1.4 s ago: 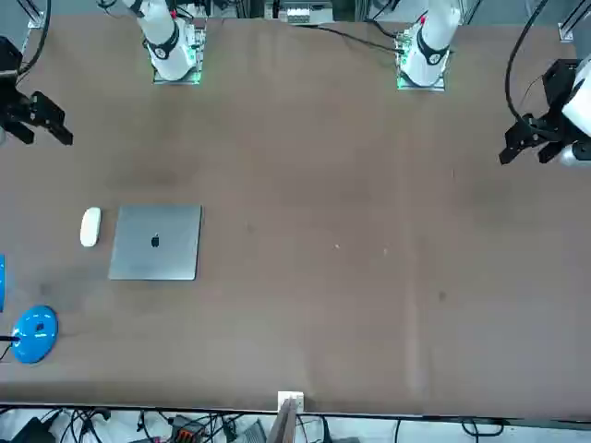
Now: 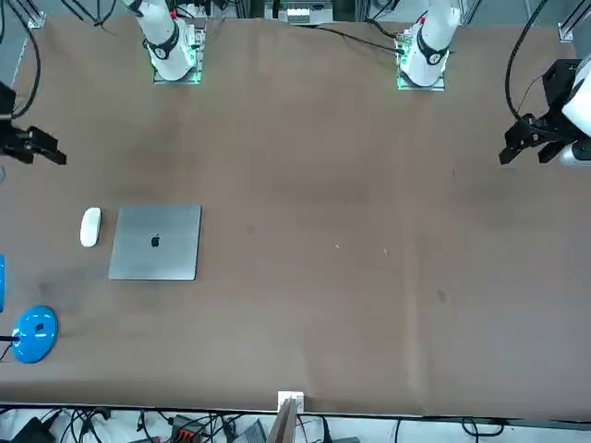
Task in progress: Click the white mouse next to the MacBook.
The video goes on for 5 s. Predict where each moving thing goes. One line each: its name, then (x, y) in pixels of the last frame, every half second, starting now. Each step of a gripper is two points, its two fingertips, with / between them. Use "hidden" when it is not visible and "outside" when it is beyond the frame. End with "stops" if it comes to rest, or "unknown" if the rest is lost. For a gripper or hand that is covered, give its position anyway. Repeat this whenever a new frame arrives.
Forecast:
left gripper: (64, 164)/(30, 163) (66, 180)/(46, 179) (76, 193)/(67, 192) (84, 201)/(77, 201) (90, 208)/(84, 208) (96, 216)/(91, 216) (99, 218)/(92, 218) (96, 216)/(85, 216) (93, 215)/(77, 215) (84, 210)/(62, 210) (58, 195)/(26, 196)

